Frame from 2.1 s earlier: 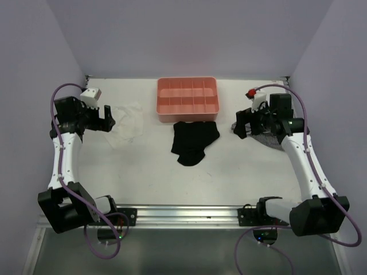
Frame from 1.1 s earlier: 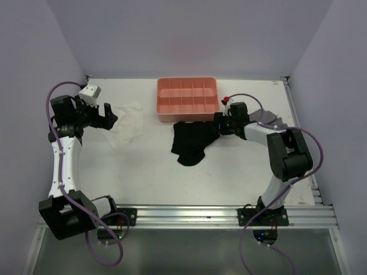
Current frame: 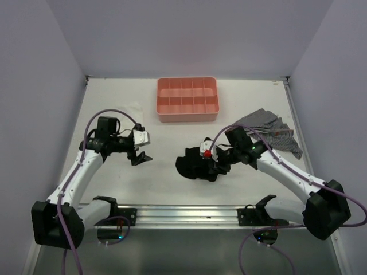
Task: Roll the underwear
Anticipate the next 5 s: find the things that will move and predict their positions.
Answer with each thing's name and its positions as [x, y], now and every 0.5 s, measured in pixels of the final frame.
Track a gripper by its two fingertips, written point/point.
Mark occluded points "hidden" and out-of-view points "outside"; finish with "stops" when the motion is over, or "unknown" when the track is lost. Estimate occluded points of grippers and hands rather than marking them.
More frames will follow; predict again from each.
black underwear: [201, 163] [201, 163] [201, 163] [199, 162] [189, 157] [178, 153] [176, 156] [176, 156] [178, 151] [185, 136] [185, 150]
robot's left gripper: [150, 140]/[153, 158] [183, 158]/[178, 171] [198, 167]/[191, 175] [197, 174]/[197, 174] [187, 119]/[187, 119] [173, 122]/[173, 122] [170, 126]/[170, 126] [169, 126]/[169, 126] [165, 122]/[165, 122] [148, 124]/[148, 124] [150, 141]/[150, 141]
robot's right gripper: [209, 172]/[209, 165] [223, 150]/[226, 145] [224, 146]/[228, 141] [224, 148]/[229, 140] [221, 145]/[226, 128] [204, 155]/[206, 138] [202, 147]/[204, 130] [202, 154]/[199, 140] [202, 146]/[202, 146] [221, 126]/[221, 126] [227, 140]/[227, 140]

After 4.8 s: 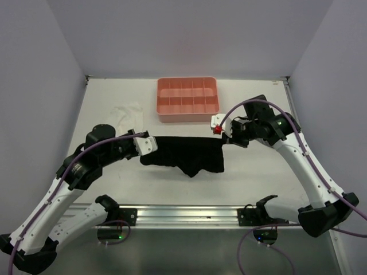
black underwear: [185, 154] [186, 144] [185, 158] [186, 162] [185, 162] [185, 164] [183, 169] [183, 166] [187, 169] stops
robot's left gripper: [147, 137]/[147, 137] [152, 134]/[152, 134] [155, 160]/[153, 172] [159, 159]/[159, 163] [153, 165]/[153, 167] [166, 190]/[165, 192] [183, 170]/[182, 175] [167, 182]/[166, 185] [193, 187]/[191, 193] [175, 127]/[177, 134] [168, 130]/[170, 137]
robot's right gripper: [227, 141]/[227, 141] [224, 127]/[224, 126] [232, 171]/[229, 161] [221, 161]/[221, 159] [213, 163]/[213, 163] [202, 149]/[203, 147] [215, 143]/[217, 141] [213, 152]/[214, 151] [202, 134]/[204, 131] [206, 130]/[210, 123] [205, 135]/[209, 128]

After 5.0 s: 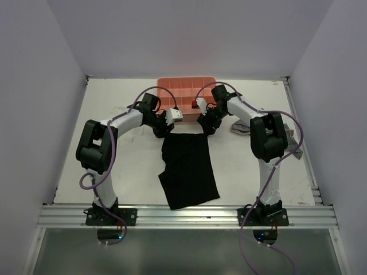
black underwear: [188, 171] [188, 171] [188, 170] [188, 163] [186, 154] [188, 160] [189, 166] [189, 167] [189, 167] [188, 170] [185, 170]
robot's left gripper: [168, 130]/[170, 136] [167, 130]/[169, 136] [169, 135]/[169, 135] [167, 124]/[167, 124] [163, 117]/[163, 117] [167, 157]/[167, 157] [170, 177]/[170, 177] [170, 180]/[168, 186] [171, 150]/[172, 154] [165, 160]/[165, 161] [161, 144]/[164, 151]
robot's right gripper: [205, 135]/[208, 128] [204, 135]/[207, 129] [205, 134]/[205, 134] [205, 122]/[205, 122] [208, 118]/[208, 117] [213, 147]/[213, 146] [215, 161]/[215, 161] [216, 169]/[215, 165] [206, 161]/[207, 159] [204, 165]/[206, 163] [203, 157]/[204, 154]

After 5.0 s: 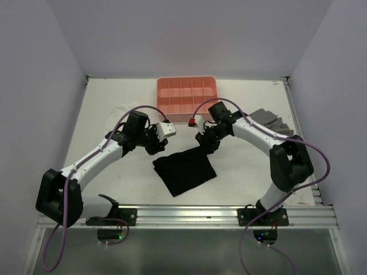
black underwear: [185, 170] [185, 170] [187, 165] [189, 154] [189, 156] [188, 158] stops
robot's left gripper: [162, 142]/[165, 149] [161, 159]/[161, 160] [160, 156]/[161, 158] [160, 132]/[163, 139] [171, 161]/[172, 165] [167, 151]/[168, 160] [161, 165]/[159, 176] [165, 162]/[163, 173] [167, 165]/[165, 176] [170, 172]/[167, 181] [167, 175]/[167, 175]
robot's right gripper: [202, 154]/[203, 151] [195, 151]/[196, 151] [195, 146]/[196, 145] [202, 134]/[205, 131] [203, 160]/[205, 159] [207, 157]/[210, 150] [217, 173]/[214, 161] [215, 176]/[209, 165] [211, 174]/[208, 169] [209, 172]/[209, 171] [209, 173]/[209, 173]

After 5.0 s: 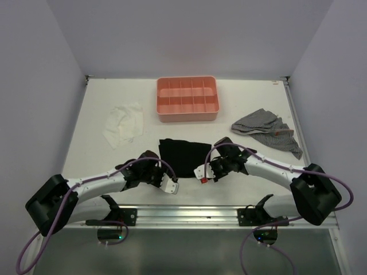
black underwear: [185, 159] [188, 169] [190, 171] [187, 165] [187, 156] [188, 153] [188, 152] [190, 151] [190, 152] [187, 156] [179, 160]
robot's left gripper: [166, 176]/[166, 176] [169, 183]/[169, 183] [167, 173]/[167, 173] [169, 160]/[169, 160] [170, 143]/[170, 143] [173, 137]/[173, 137] [171, 125]/[175, 131] [161, 117]/[165, 125] [160, 155]/[162, 160] [164, 151]/[167, 155] [153, 135]/[158, 139]
robot's right gripper: [209, 173]/[208, 173] [211, 183]/[211, 183] [212, 182]/[212, 182] [212, 172]/[212, 172] [210, 159]/[210, 159] [212, 158]/[212, 158] [213, 159]/[214, 158] [218, 142]/[220, 140] [212, 146]/[212, 146] [201, 161]/[201, 161] [193, 173]/[193, 173]

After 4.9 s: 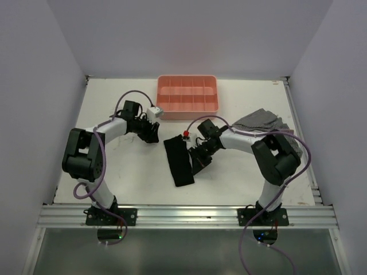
robot's left gripper: [154, 137]/[159, 141] [156, 136]/[158, 141] [158, 139]/[161, 143] [164, 139]/[166, 143] [178, 150]/[179, 151] [177, 136]/[179, 139] [159, 100]/[170, 114] [144, 95]/[158, 111] [148, 123]/[155, 133] [150, 132]/[156, 142] [160, 157]/[162, 167]
robot's right gripper: [193, 173]/[193, 173] [189, 160]/[189, 159] [181, 173]/[182, 173] [178, 164]/[178, 164] [179, 170]/[179, 170] [176, 153]/[176, 152] [199, 150]/[206, 136] [180, 149]/[182, 146] [181, 149]/[181, 149] [179, 143]/[180, 144] [173, 156]/[175, 156]

